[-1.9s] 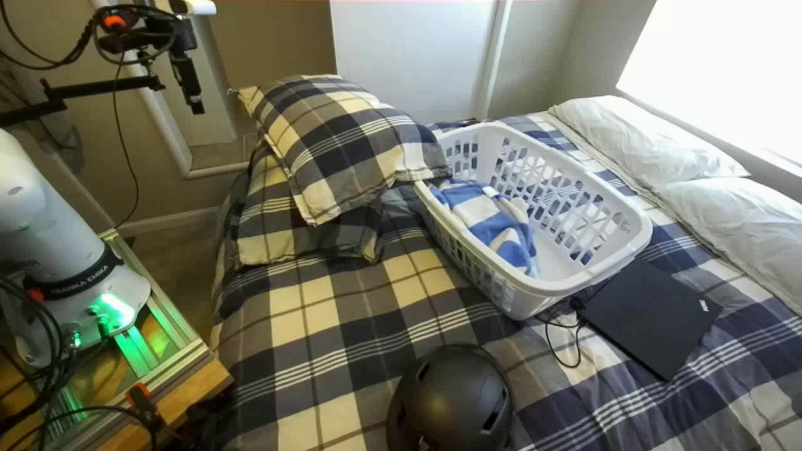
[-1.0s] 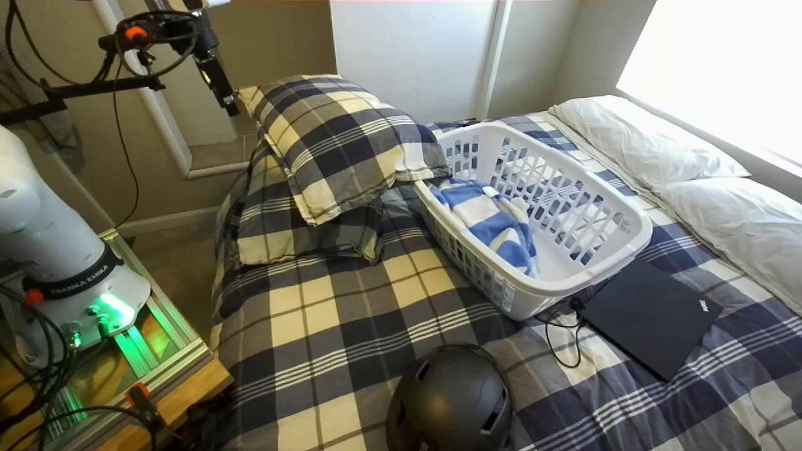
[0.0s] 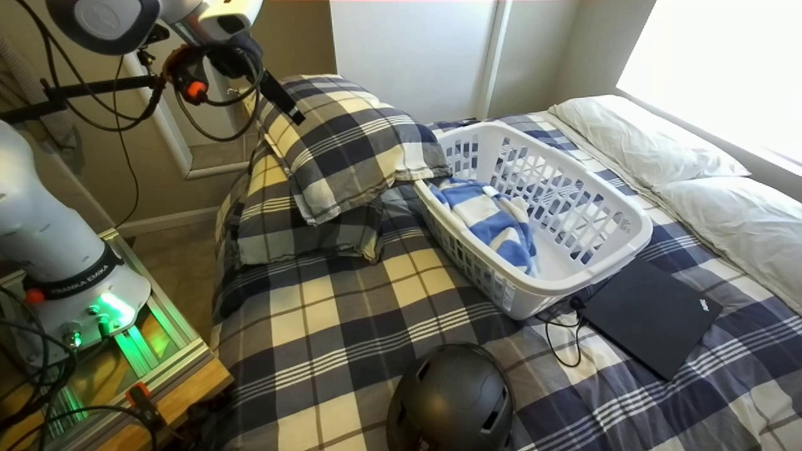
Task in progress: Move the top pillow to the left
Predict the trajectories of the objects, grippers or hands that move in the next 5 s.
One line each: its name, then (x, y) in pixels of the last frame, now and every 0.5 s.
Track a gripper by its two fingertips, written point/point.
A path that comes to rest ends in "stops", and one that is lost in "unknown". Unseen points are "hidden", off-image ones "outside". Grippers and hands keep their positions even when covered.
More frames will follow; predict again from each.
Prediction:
gripper: (302, 121)/(284, 105) (311, 144)/(297, 117) (334, 145)/(318, 109) (347, 155)/(335, 119) (372, 173)/(362, 141) (389, 156)/(377, 125) (389, 155)/(377, 124) (389, 155)/(377, 124) (382, 152)/(370, 122) (378, 152)/(371, 133) (370, 139)/(369, 135)

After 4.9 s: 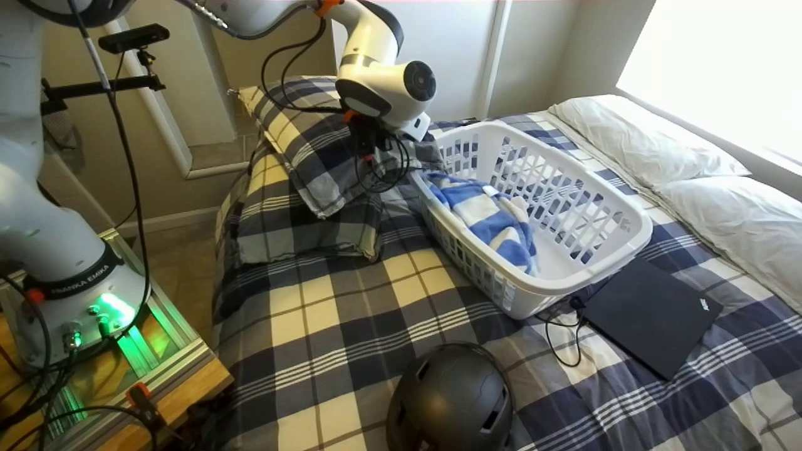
plaid pillow: (340, 140) (332, 135) (325, 131) (316, 134) (305, 141) (302, 142) (299, 142) (295, 142) (273, 151) (251, 161) (265, 175)
gripper: (371, 141)/(369, 136) (352, 123)/(351, 120) (336, 108)/(336, 106) (311, 111)/(312, 109) (283, 122)/(285, 120) (280, 125)/(282, 123) (280, 126)/(282, 124) (273, 129)/(275, 127) (239, 121)/(241, 119) (232, 129)/(235, 127) (257, 144)/(262, 141)

